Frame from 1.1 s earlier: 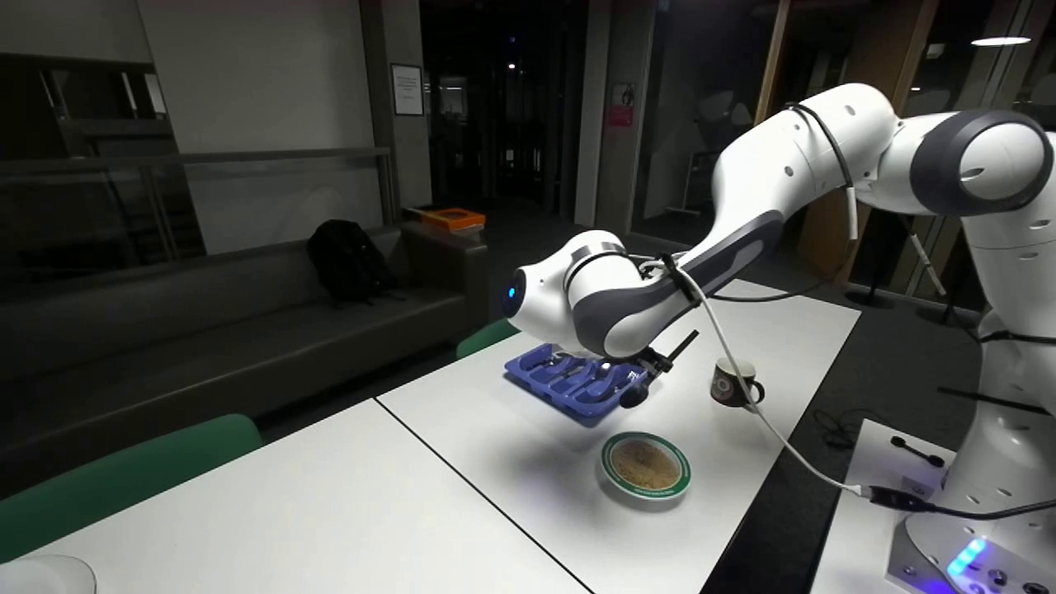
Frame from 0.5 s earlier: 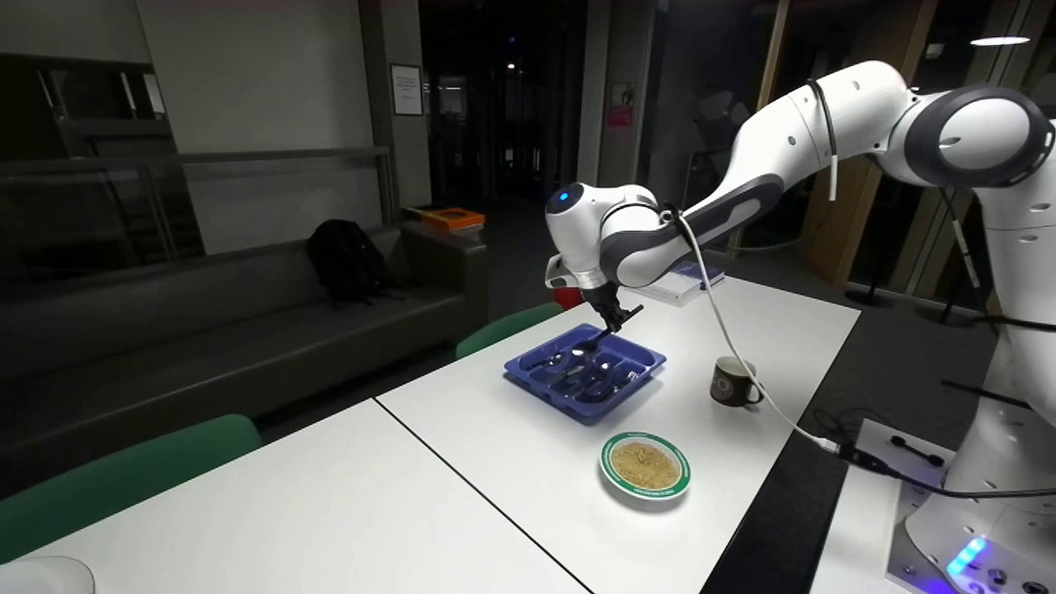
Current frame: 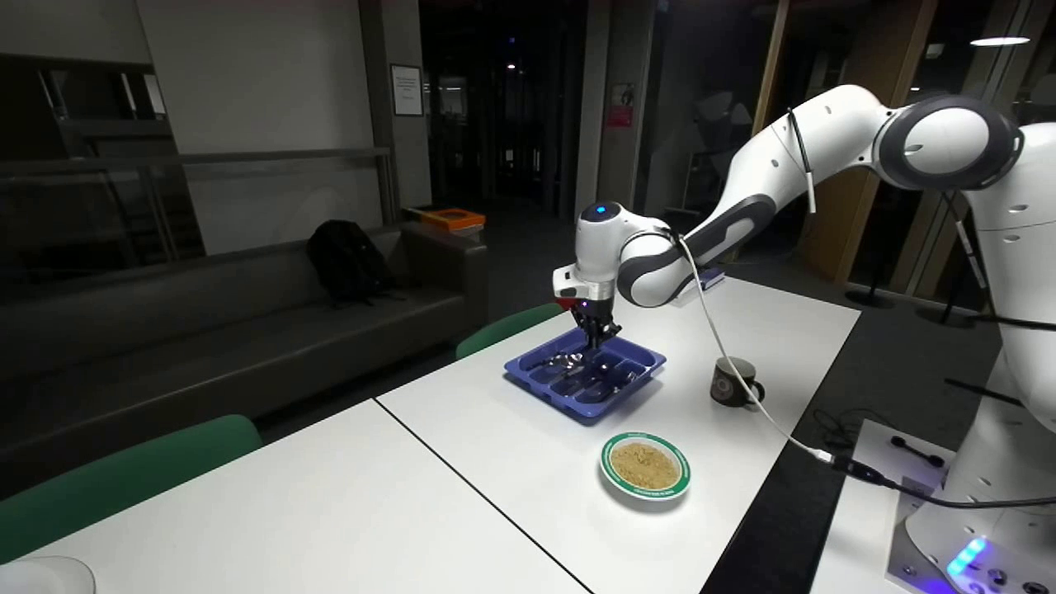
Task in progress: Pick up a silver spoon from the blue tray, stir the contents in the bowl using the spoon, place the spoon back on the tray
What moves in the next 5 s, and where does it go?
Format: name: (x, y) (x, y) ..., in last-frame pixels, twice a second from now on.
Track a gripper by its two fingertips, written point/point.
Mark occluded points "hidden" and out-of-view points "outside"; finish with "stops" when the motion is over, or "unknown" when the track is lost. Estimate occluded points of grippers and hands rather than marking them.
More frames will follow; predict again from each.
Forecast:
silver spoon: (589, 348) (586, 370) (585, 368) (585, 366) (584, 363) (584, 367) (584, 371) (583, 375) stops
gripper: (590, 343)/(594, 346) (583, 369)/(588, 371) (581, 366)/(586, 368) (580, 358)/(584, 361) (584, 359)/(587, 362) (584, 368)/(587, 370) (591, 369)/(595, 372) (588, 370)/(592, 373) (585, 370)/(588, 372) (585, 370)/(590, 373) (579, 365)/(597, 377)

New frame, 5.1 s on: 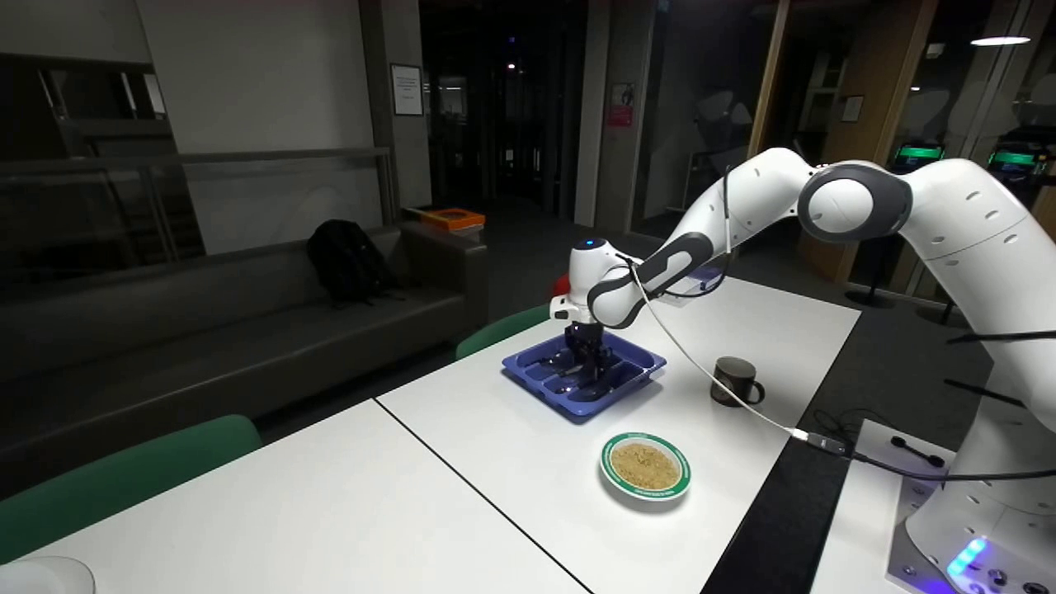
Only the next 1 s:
gripper: (578, 364)/(597, 377) (574, 351)/(598, 369) (610, 370)/(644, 387)

